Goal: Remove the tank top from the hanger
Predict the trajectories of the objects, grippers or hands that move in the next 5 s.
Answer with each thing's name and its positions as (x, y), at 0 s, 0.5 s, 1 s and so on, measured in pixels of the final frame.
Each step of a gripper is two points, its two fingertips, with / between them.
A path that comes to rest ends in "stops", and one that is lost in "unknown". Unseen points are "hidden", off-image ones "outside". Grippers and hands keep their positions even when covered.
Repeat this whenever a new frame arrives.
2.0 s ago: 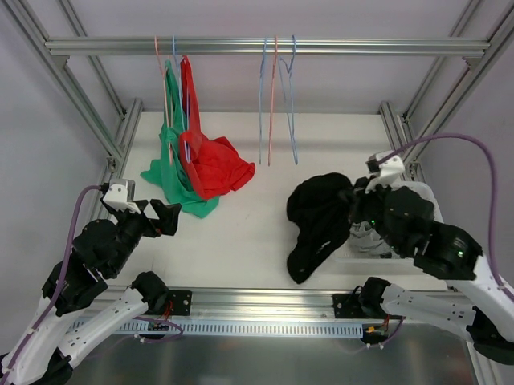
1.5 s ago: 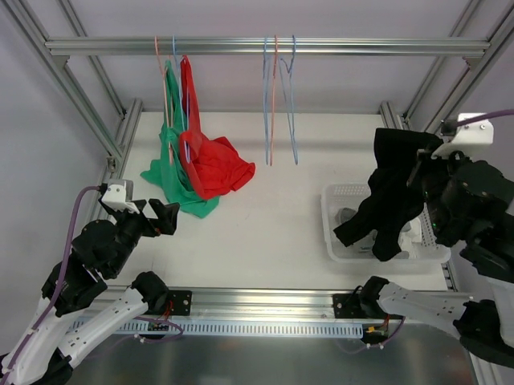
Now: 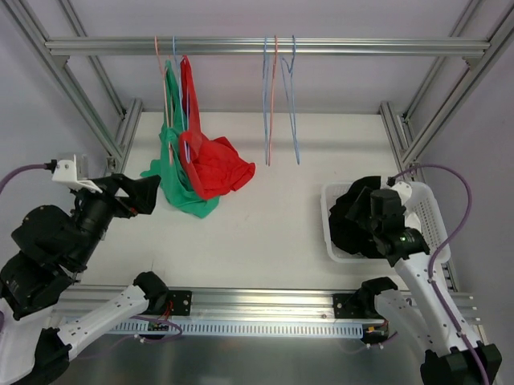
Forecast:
red tank top: (211, 156) (211, 156) (211, 156) (212, 156) (215, 153) (214, 158) (218, 186) (220, 208) (221, 208) (228, 202) (264, 208)
blue wire hanger: (182, 103) (182, 103) (182, 103) (187, 103) (194, 97) (192, 113) (207, 190) (216, 249) (214, 251) (220, 228) (278, 168)
robot's left gripper: (125, 173)/(159, 174) (159, 107)/(198, 108) (174, 96)/(196, 96) (187, 98)/(187, 98) (194, 95)/(195, 95) (191, 92)/(192, 92) (197, 187)/(197, 187) (210, 254)/(210, 255) (210, 258)/(210, 258) (210, 245)/(210, 246) (243, 185)/(243, 185)
robot's right gripper: (353, 209)/(373, 219) (362, 191)/(391, 198) (343, 204)/(369, 205) (340, 205)/(365, 205) (340, 205)/(365, 205) (337, 207)/(361, 205) (312, 225)/(323, 207) (271, 225)/(283, 214) (264, 214)/(264, 214) (307, 185)/(307, 185) (333, 186)/(333, 186)

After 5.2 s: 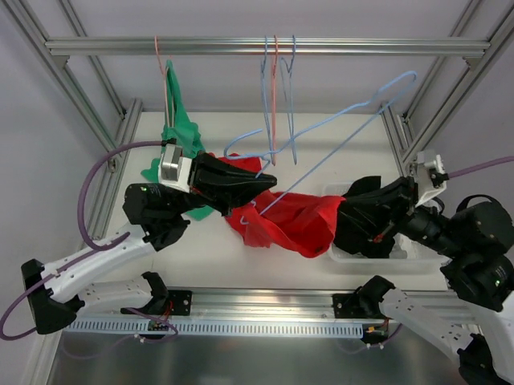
red tank top: (281, 213) (261, 225) (256, 229) (256, 229) (256, 229) (256, 229) (256, 229) (258, 232) (307, 218) (374, 192) (386, 212)
blue wire hanger: (307, 146) (253, 130) (189, 144) (239, 129) (246, 104) (247, 99) stops
robot's left gripper: (273, 177)/(273, 178) (253, 160)/(253, 161) (191, 159)/(191, 159) (247, 125)/(248, 125) (252, 94)/(253, 94) (248, 108)/(256, 106) (173, 153)/(201, 149) (143, 197)/(174, 200) (143, 209)/(174, 212) stops
robot's right gripper: (333, 200)/(333, 200) (288, 227)/(288, 227) (286, 224)/(309, 212) (295, 223)/(318, 211) (295, 225)/(319, 212) (280, 231)/(303, 218) (257, 241)/(276, 223) (268, 235)/(268, 235) (316, 194)/(317, 194) (407, 168)/(407, 168) (411, 185)/(411, 185)

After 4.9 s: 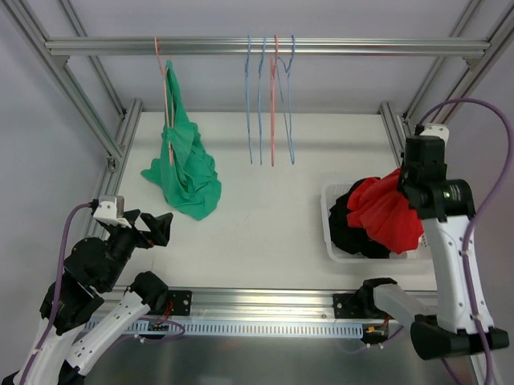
green tank top: (182, 163) (182, 163) (182, 163) (182, 163) (184, 163) (185, 161) (190, 166) (196, 193) (198, 201) (202, 201) (206, 205)
pink wire hanger: (166, 103) (166, 103) (166, 103) (166, 103) (167, 103) (166, 95) (173, 140) (205, 226) (206, 240) (209, 242) (208, 226)
robot's left gripper: (139, 209)/(170, 212) (121, 202)/(153, 201) (128, 119)/(169, 115) (150, 100)/(179, 98) (168, 102)/(169, 102) (169, 94)/(169, 94) (172, 146)/(173, 146) (200, 237)/(200, 237) (204, 250)/(204, 250) (204, 252)/(204, 252) (198, 254)/(198, 254)
robot's right gripper: (416, 182)/(416, 182) (383, 218)/(383, 218) (393, 187)/(421, 205) (357, 189)/(384, 192) (349, 195)/(373, 196) (347, 194)/(371, 194) (335, 199)/(353, 193) (259, 248)/(274, 228) (233, 217)/(241, 210) (259, 191)/(259, 191) (286, 188)/(286, 188)

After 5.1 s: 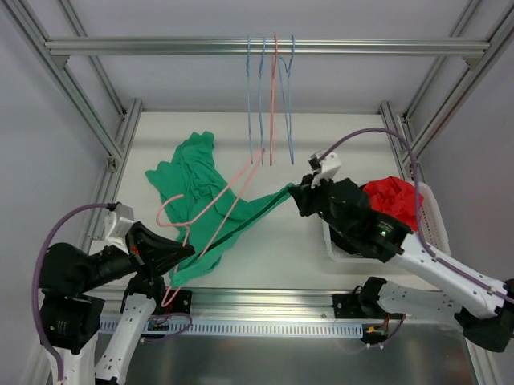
green tank top: (207, 205) (240, 211) (245, 223) (243, 223) (243, 223) (243, 223) (242, 222) (245, 222) (288, 216) (375, 198) (387, 205)
pink wire hanger: (208, 223) (195, 96) (171, 119) (199, 159) (218, 110) (230, 91) (231, 100) stops
robot's left gripper: (195, 247)/(195, 247) (194, 138)/(194, 139) (164, 166)/(165, 166) (197, 179)/(197, 179) (219, 109)/(220, 108) (233, 93)/(234, 93) (218, 113)/(241, 112) (158, 156)/(189, 155) (141, 194)/(173, 196) (143, 200)/(175, 200) (142, 200)/(174, 201)
robot's right gripper: (291, 187)/(291, 187) (330, 194)/(330, 194) (270, 232)/(291, 218) (291, 215)/(315, 203) (291, 216)/(316, 204) (281, 224)/(306, 213) (258, 241)/(281, 229) (259, 235)/(260, 235) (297, 205)/(298, 204) (411, 162)/(412, 162) (426, 170)/(427, 170)

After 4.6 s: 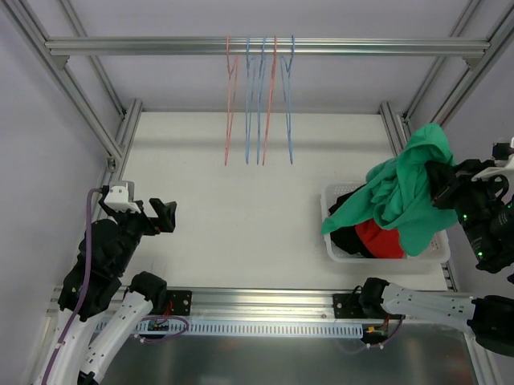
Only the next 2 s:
green tank top: (399, 193) (382, 210) (360, 223) (353, 221) (353, 219)
robot's right gripper: (434, 160)/(435, 160) (406, 178)/(407, 178) (373, 218)/(373, 218) (355, 219)/(355, 220) (354, 203)/(372, 213)

